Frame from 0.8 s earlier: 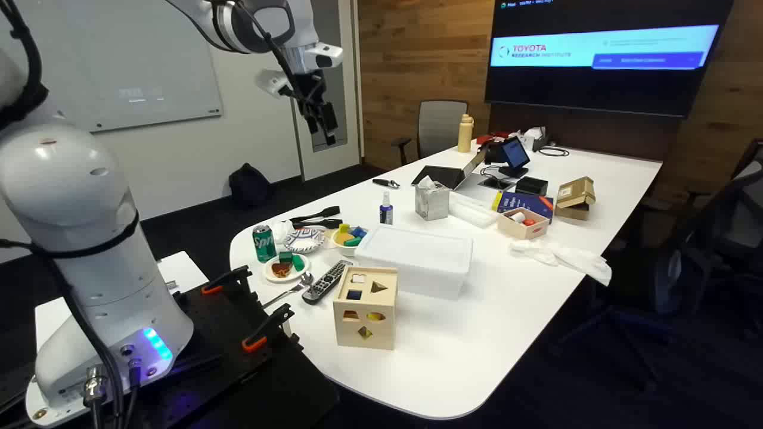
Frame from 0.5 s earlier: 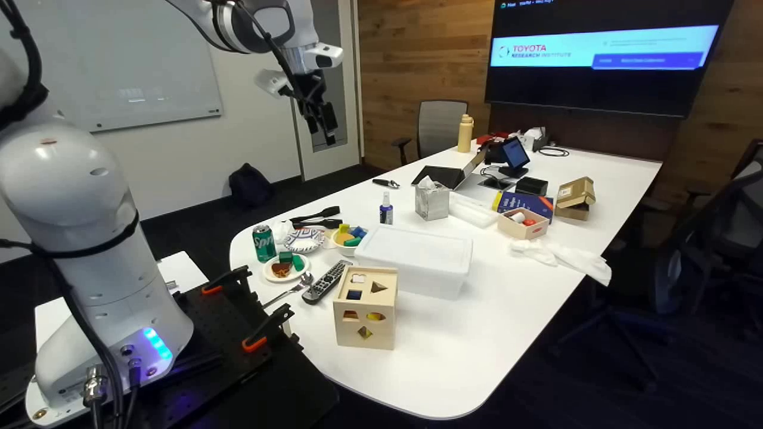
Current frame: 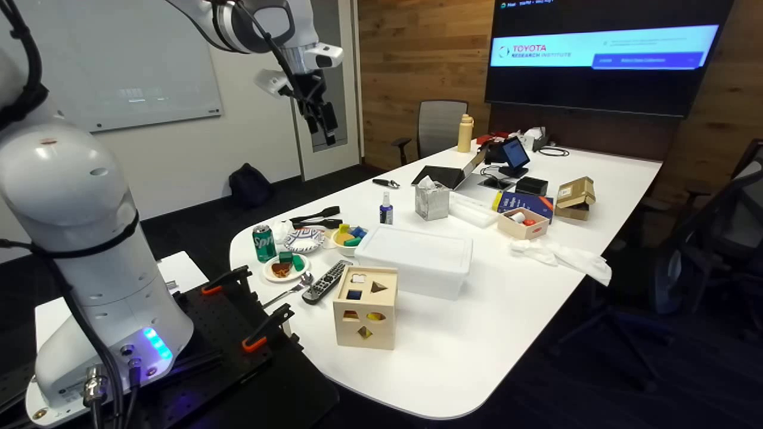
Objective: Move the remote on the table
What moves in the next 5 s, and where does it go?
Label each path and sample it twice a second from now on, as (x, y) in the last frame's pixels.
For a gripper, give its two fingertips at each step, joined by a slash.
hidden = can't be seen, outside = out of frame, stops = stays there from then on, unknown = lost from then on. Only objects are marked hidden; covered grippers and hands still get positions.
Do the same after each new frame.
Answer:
gripper: (332, 143)/(316, 133) (332, 143)/(316, 133) (328, 176)/(306, 168) (310, 242)/(282, 237) (306, 265)/(277, 263) (318, 279)/(291, 276) (319, 297)/(292, 293) (323, 298)/(298, 294) (318, 301)/(303, 299) (319, 303)/(303, 300) (322, 293)/(307, 290)

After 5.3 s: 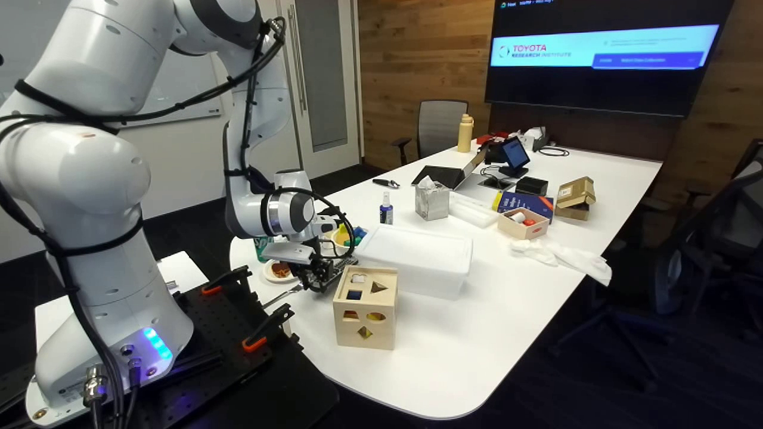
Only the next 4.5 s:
black remote control: (333, 273) (335, 275) (332, 278) (332, 278) (342, 271) (345, 274) stops
gripper: (324, 289)/(308, 287) (326, 290)/(311, 288) (319, 294)/(305, 290) (314, 292)/(301, 287) (326, 285)/(313, 279) (340, 289)/(325, 283) (342, 286)/(318, 277) (315, 269)/(290, 260) (285, 246)/(261, 239) unknown

